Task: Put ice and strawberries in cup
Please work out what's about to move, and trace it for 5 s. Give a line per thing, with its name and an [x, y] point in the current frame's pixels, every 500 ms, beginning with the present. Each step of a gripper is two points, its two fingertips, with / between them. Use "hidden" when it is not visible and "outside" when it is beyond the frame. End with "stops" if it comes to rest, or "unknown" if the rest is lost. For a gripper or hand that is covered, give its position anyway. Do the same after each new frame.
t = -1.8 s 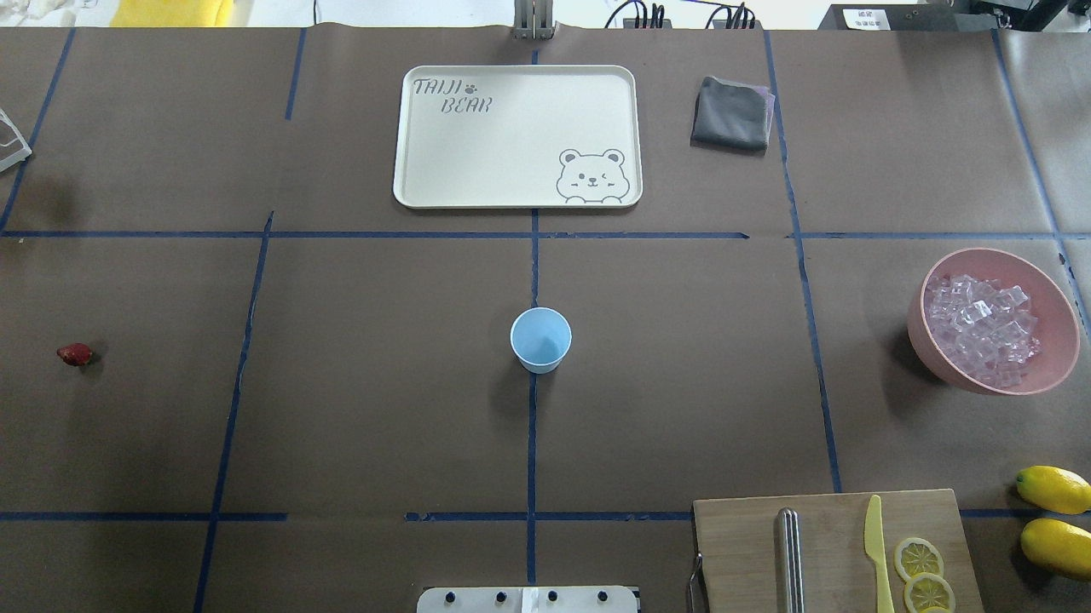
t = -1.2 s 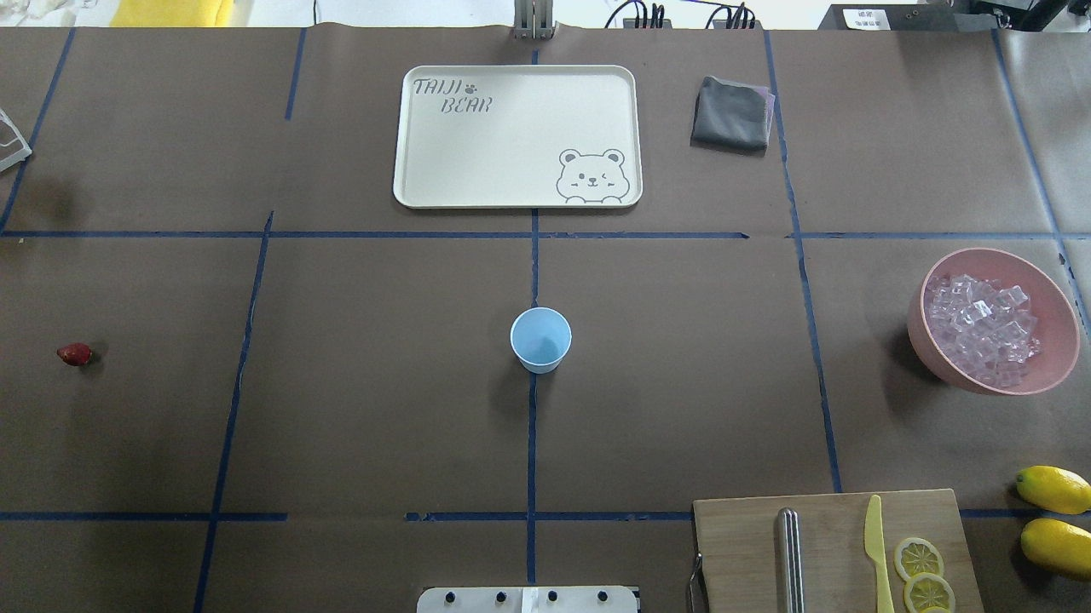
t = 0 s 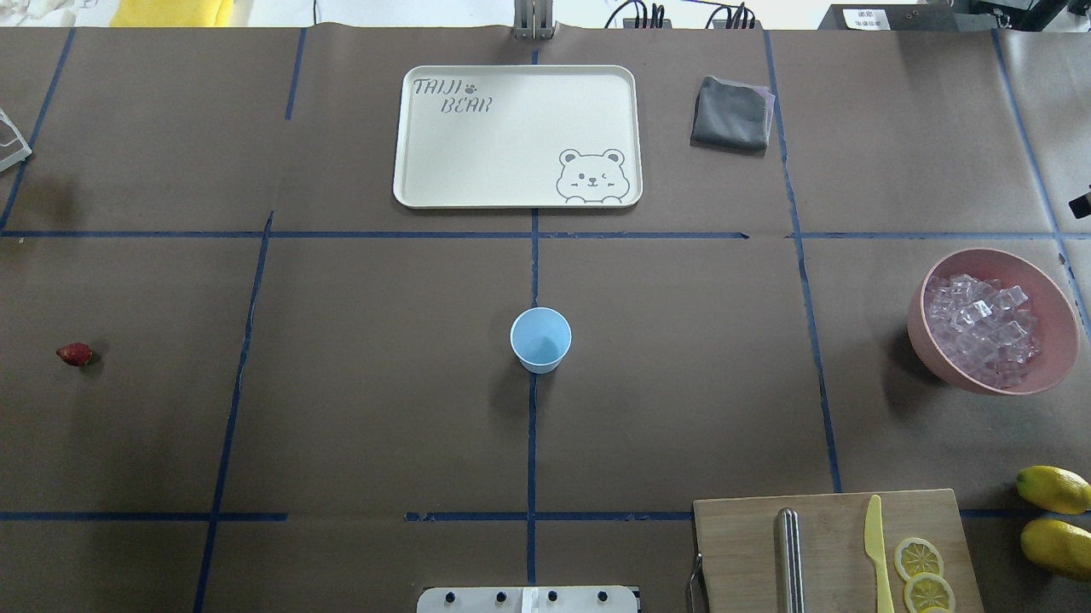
robot's right gripper: [1076, 211]/outside [1021, 238]/[1077, 219] [1007, 261]/[1052, 240] [1003, 281]/[1042, 260] [998, 294]/[1034, 273] [999, 302]/[1034, 282] [997, 307]/[1031, 288] [996, 310]/[1028, 293] [998, 312]/[1025, 297] [1004, 311]/[1021, 302] [1008, 308]/[1020, 301]

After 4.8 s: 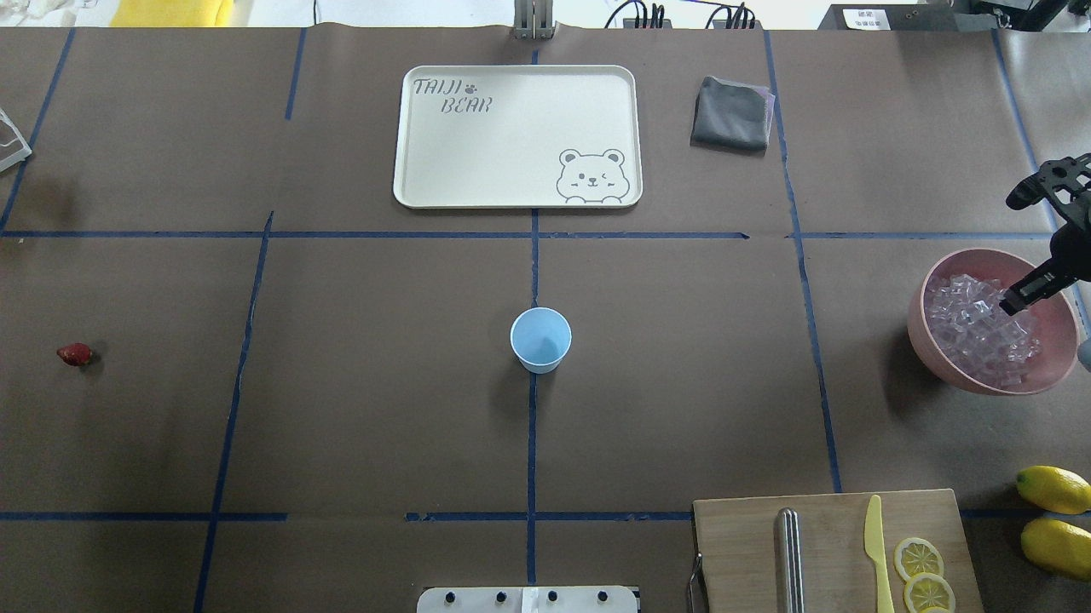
clear ice cube: [1009, 300] [1032, 284] [1023, 246] [984, 200] [796, 212] [642, 263] [574, 296] [550, 320] [547, 325] [546, 334] [545, 342]
robot's right gripper: [1007, 309]/[1019, 302] [1028, 293]/[1041, 286] [1067, 268]/[1080, 260] [988, 214]/[1002, 208] [784, 225]/[800, 222] [632, 273]/[649, 270] [563, 305]/[580, 302] [541, 325]/[557, 322] [538, 327]/[554, 324] [533, 327]/[555, 323] [526, 328]/[561, 321]

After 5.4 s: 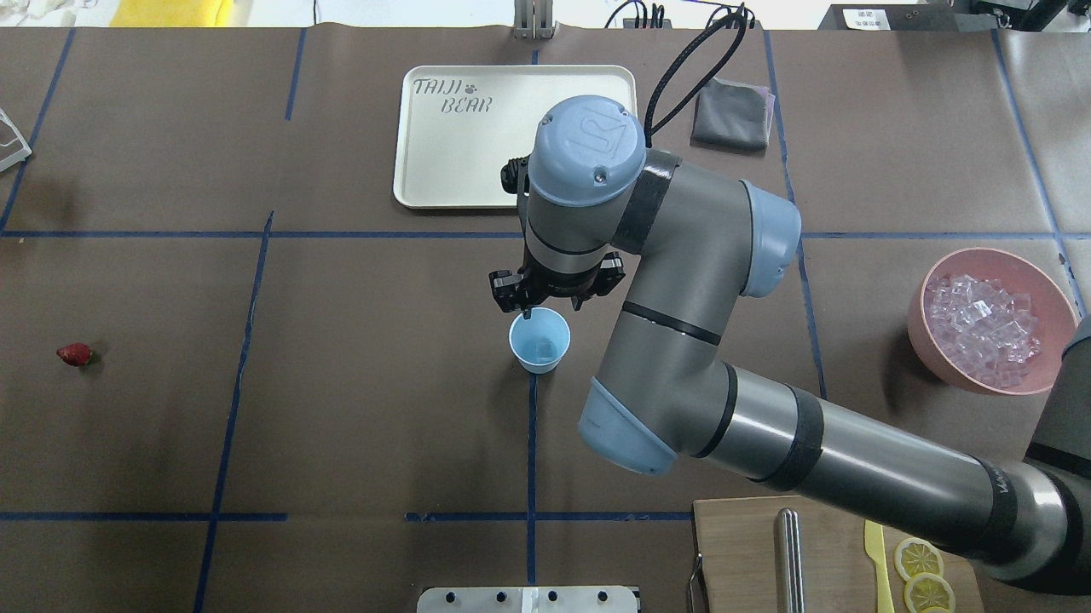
robot's right gripper: [531, 310]/[571, 303] [607, 270]/[680, 262] [744, 253]/[816, 235] [881, 268]/[948, 235] [966, 301]/[1028, 264] [1002, 316]/[1060, 283] [1006, 319]/[1063, 290] [1000, 322]/[1056, 294] [988, 335]/[1042, 307] [987, 343]/[1039, 314] [991, 345]/[1039, 319]

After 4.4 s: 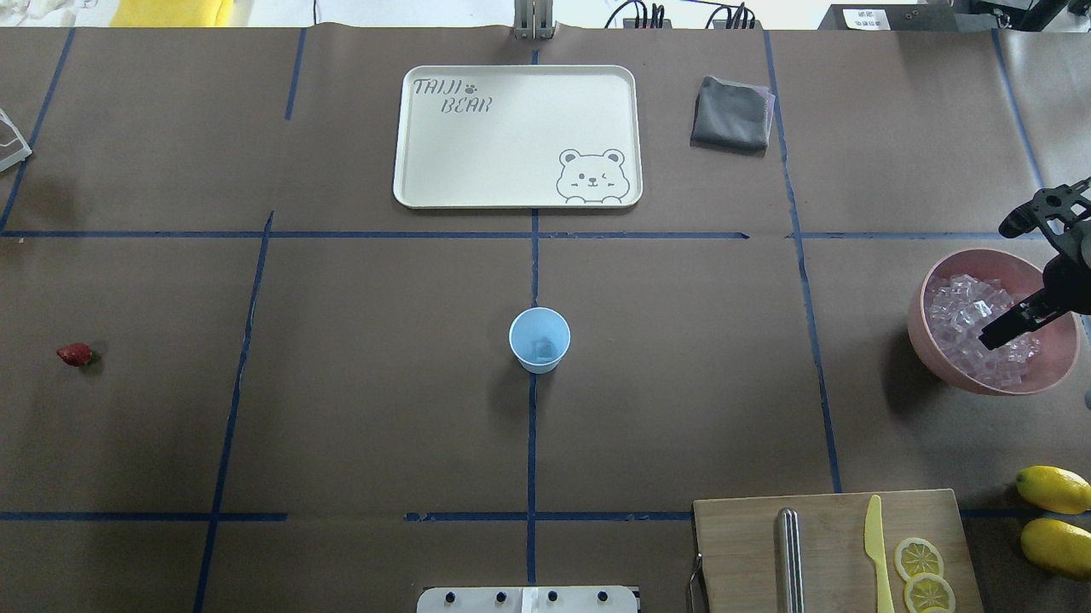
clear ice cube: [1011, 335] [1011, 335] [1011, 335] [1011, 335] [1010, 335] [1009, 335] [1020, 331] [1024, 305] [911, 255] [727, 239] [586, 258]
robot's right gripper: [987, 342]/[1039, 314] [990, 345]/[1039, 318] [993, 345]/[1034, 323] [992, 345]/[1026, 326] [998, 345]/[1022, 332] [1004, 341]/[1017, 334] [1013, 337]/[1026, 330] [1031, 316]/[1046, 308] [917, 259]/[933, 253] [710, 244]/[728, 242] [575, 262]/[593, 261]

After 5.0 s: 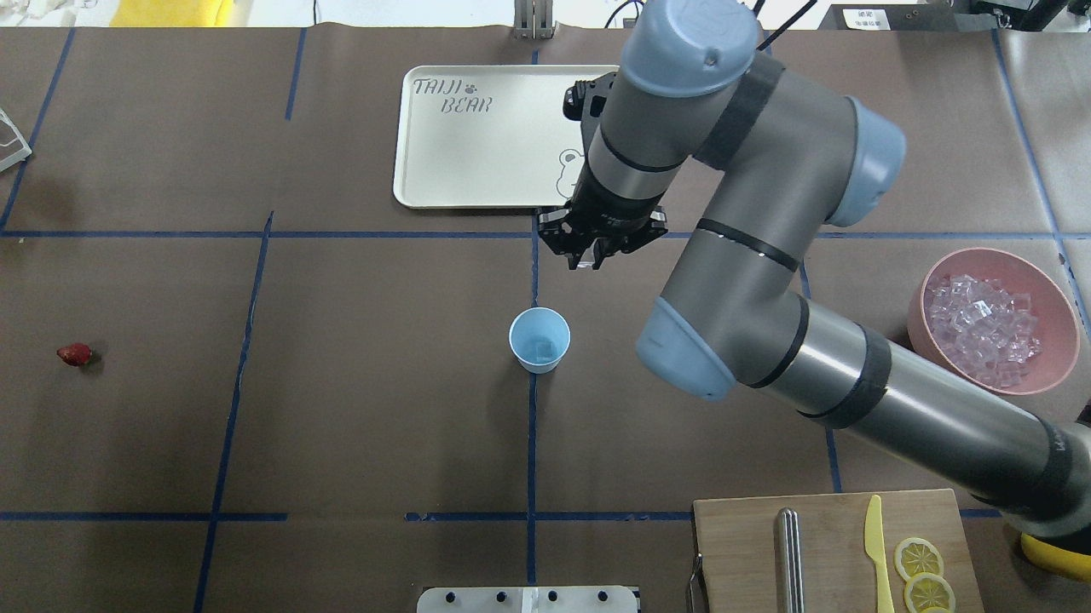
clear ice cube: [586, 257] [559, 289] [540, 315] [541, 323] [543, 341] stops
robot's right gripper: [577, 261]/[595, 261] [535, 294]/[552, 293] [531, 318]/[547, 317] [531, 321]/[548, 320] [529, 321]/[551, 320] [524, 320]/[556, 318] [535, 282]/[604, 279] [662, 237]/[738, 227] [797, 241]/[868, 211] [883, 267]/[946, 234] [942, 274]/[1001, 239]

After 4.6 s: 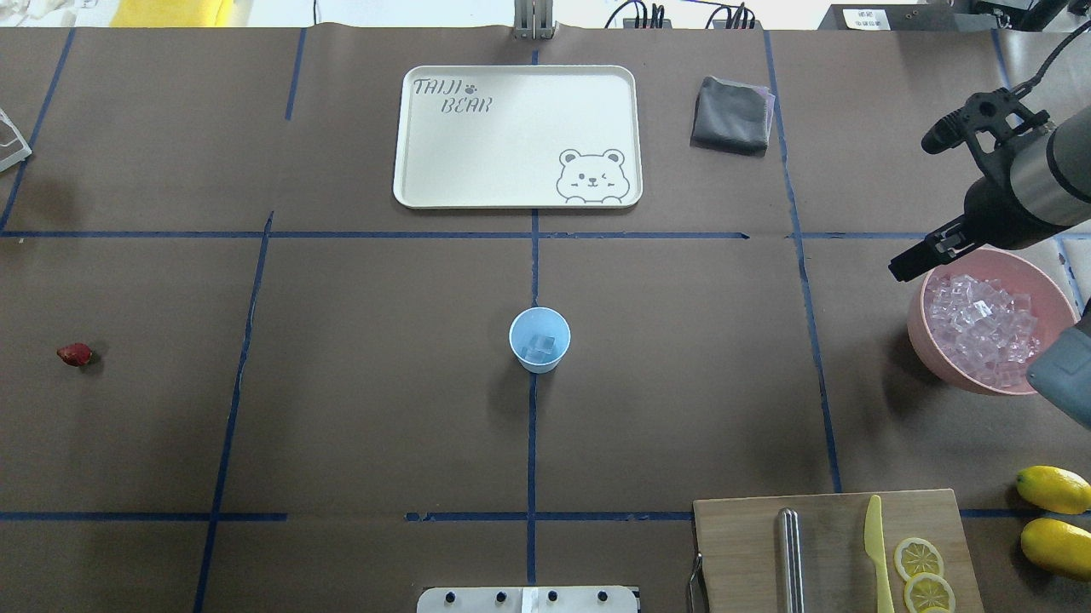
robot's right gripper: [893, 270]/[955, 237] [947, 274]/[1005, 239] [953, 288]/[1008, 257] [964, 301]/[1017, 272] [956, 305]/[1008, 281] [953, 322]/[1003, 299] [953, 325]/[998, 304] [957, 325]/[991, 309] [962, 326]/[991, 313] [970, 322]/[982, 316] [988, 315]/[1001, 309]

